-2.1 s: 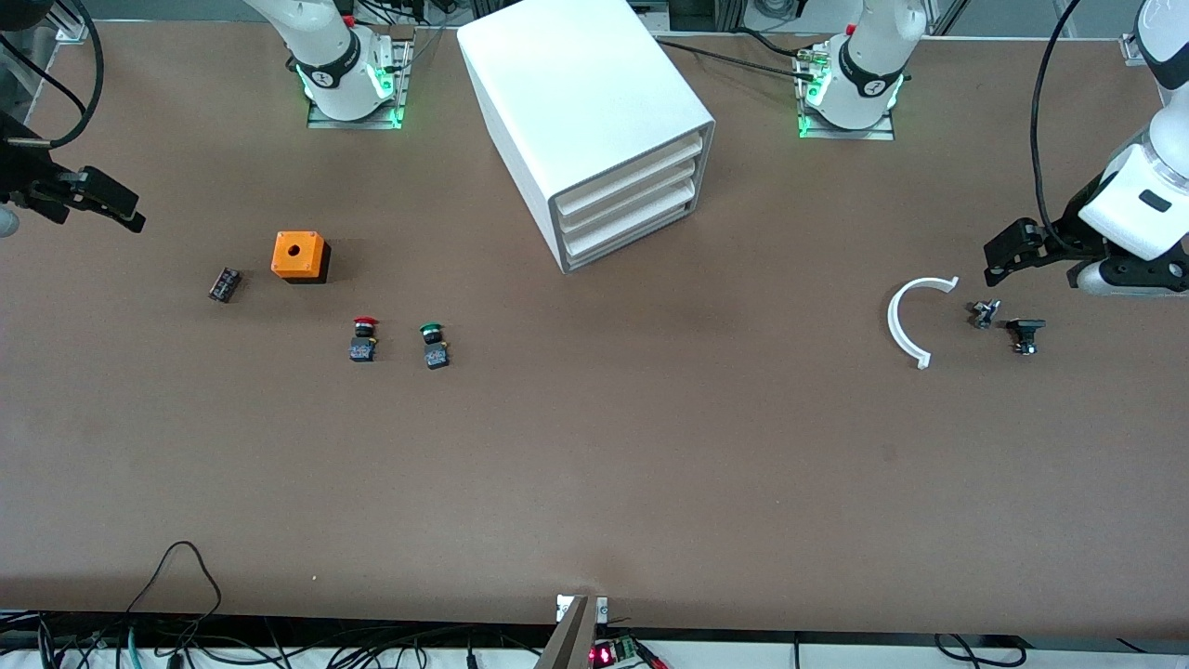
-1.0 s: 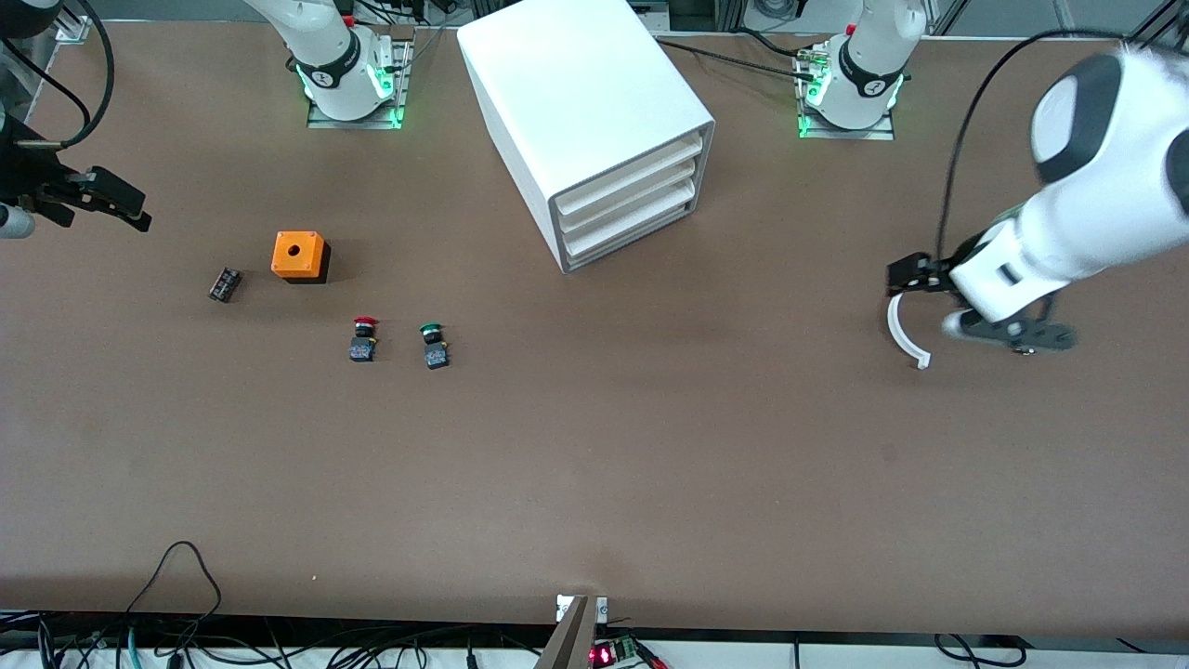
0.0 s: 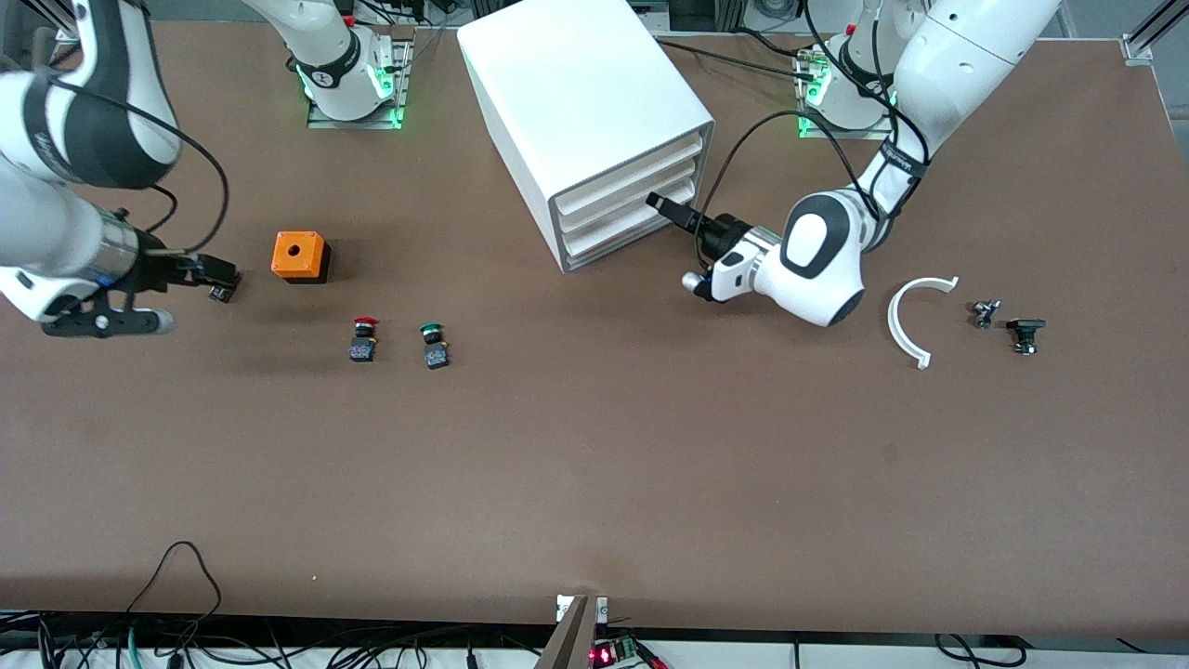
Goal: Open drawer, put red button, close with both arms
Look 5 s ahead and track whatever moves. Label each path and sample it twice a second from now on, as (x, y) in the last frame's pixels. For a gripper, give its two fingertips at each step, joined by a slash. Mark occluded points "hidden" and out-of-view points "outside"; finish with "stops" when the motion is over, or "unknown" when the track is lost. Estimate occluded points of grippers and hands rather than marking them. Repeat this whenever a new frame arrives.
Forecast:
white drawer: (602, 154) (622, 182) (641, 210) (660, 240) stops
robot's left gripper: (649, 198)/(673, 211) (642, 178)/(659, 188) (654, 192)/(659, 195) (709, 284)/(720, 289) (807, 326)/(845, 347) (972, 286)/(1043, 313) (1034, 225)/(1113, 229) stops
robot's right gripper: (166, 286)/(229, 284) (247, 336)/(302, 332) (297, 353)/(349, 351) (330, 353)/(378, 351) (351, 340)/(398, 335) (349, 343)/(393, 336) (355, 347)/(382, 345) (360, 348)/(381, 346) (353, 365)/(375, 363) (410, 367)/(434, 358) (498, 348)/(516, 327)

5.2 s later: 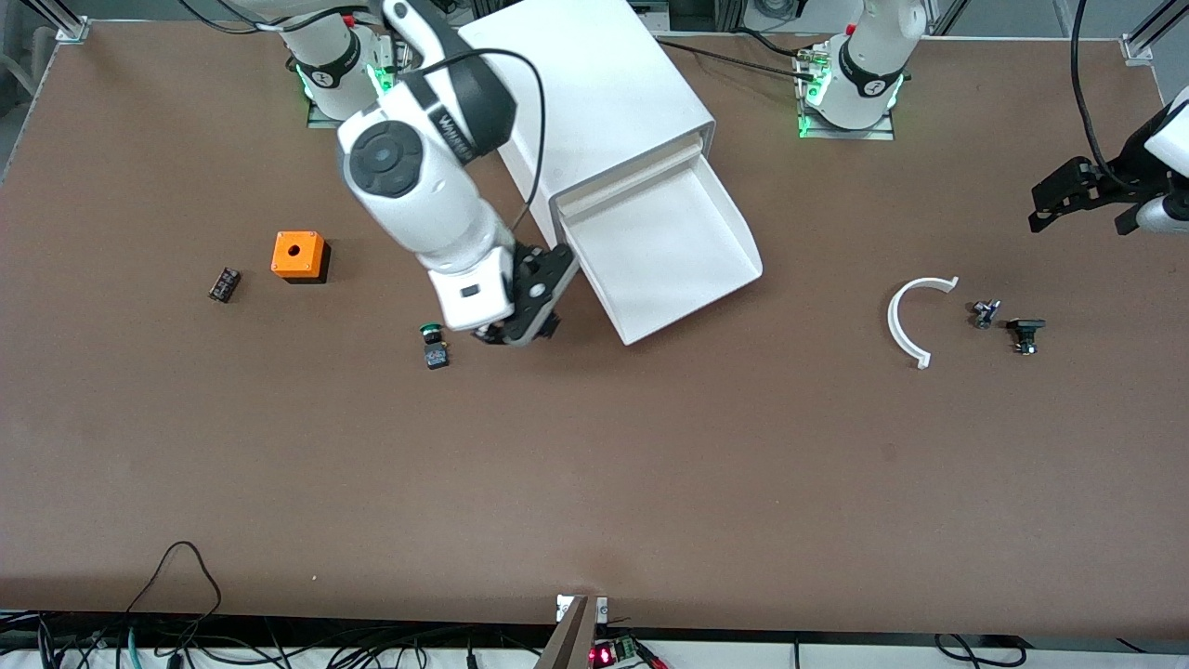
red push button: hidden (572, 301) (636, 247) (643, 239) (645, 242) (645, 244) (645, 242) (645, 242) (640, 234) (635, 227) hidden
white drawer: (660, 242) (660, 242) (660, 242) (660, 242) (660, 242) (660, 242) (660, 242) (660, 242) (652, 231) (641, 216) (611, 169)
robot's left gripper: (1036, 225)/(1115, 227) (1038, 225)/(1119, 226) (1045, 224)/(1125, 225) (1048, 224)/(1128, 225) (1047, 225)/(1127, 225) (1025, 238)/(1104, 240) (911, 316)/(979, 313) (788, 362)/(842, 352) (713, 350)/(761, 338) (681, 294)/(730, 288) (640, 244)/(689, 246)
robot's right gripper: (530, 336)/(545, 313) (589, 305)/(594, 281) (650, 258)/(650, 236) (650, 247)/(646, 225) (651, 246)/(646, 225) (660, 258)/(652, 211) (614, 289)/(624, 236) (480, 361)/(523, 315) (339, 369)/(408, 350) (249, 321)/(315, 339) (76, 299)/(143, 322)

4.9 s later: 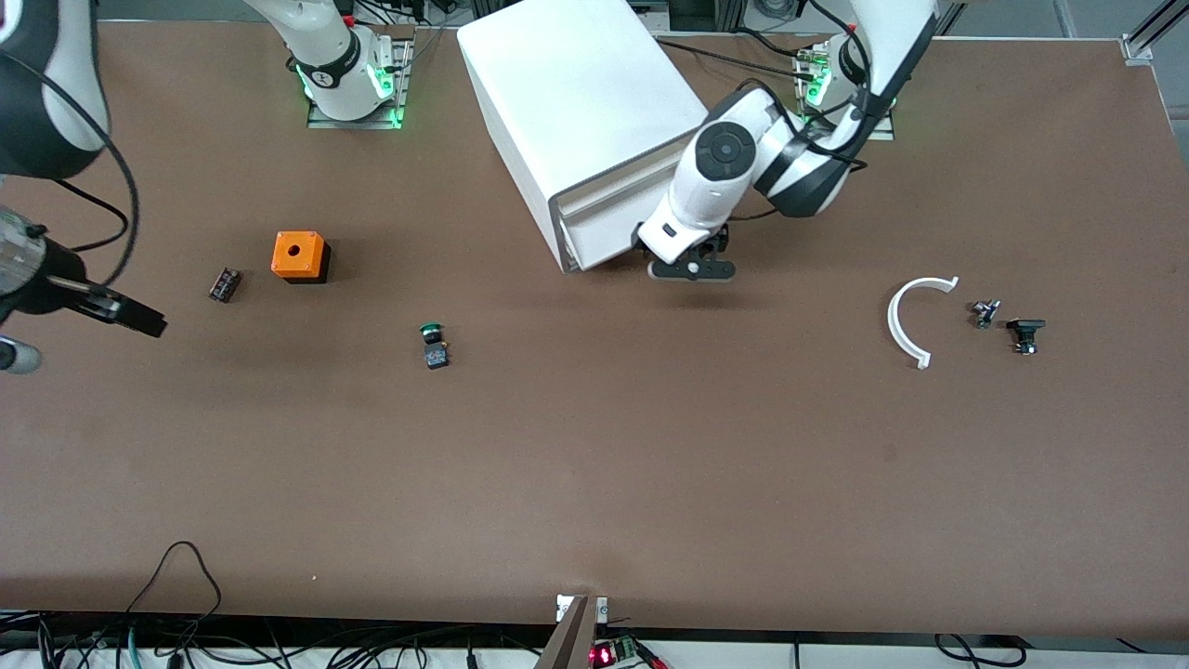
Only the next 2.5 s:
robot's left gripper: (647, 253)/(696, 253) (636, 235)/(685, 238) (662, 271)/(713, 270) (850, 326)/(912, 323) (1011, 251)/(1088, 248) (1008, 242)/(1084, 240)
robot's right gripper: (95, 306)/(160, 330) (37, 290)/(113, 300) (48, 252)/(122, 260) (62, 253)/(134, 259) (65, 250)/(136, 257) (69, 240)/(140, 246)

